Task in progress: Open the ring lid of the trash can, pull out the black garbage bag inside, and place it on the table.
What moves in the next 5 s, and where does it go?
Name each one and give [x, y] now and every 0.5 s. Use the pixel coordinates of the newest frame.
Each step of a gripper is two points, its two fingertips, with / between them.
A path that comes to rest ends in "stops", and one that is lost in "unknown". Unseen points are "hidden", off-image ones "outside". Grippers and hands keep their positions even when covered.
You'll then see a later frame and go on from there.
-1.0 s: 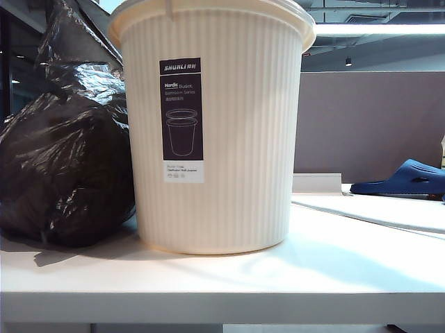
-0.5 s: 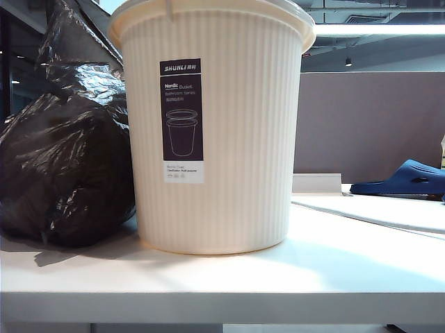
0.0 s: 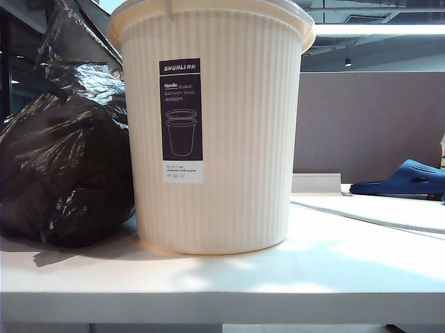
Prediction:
robot's right gripper: outside outside outside outside outside [349, 16]/[373, 27] [332, 107]/[354, 109] [327, 131]/[349, 132] [331, 132]/[354, 133] [388, 130]/[390, 130] outside

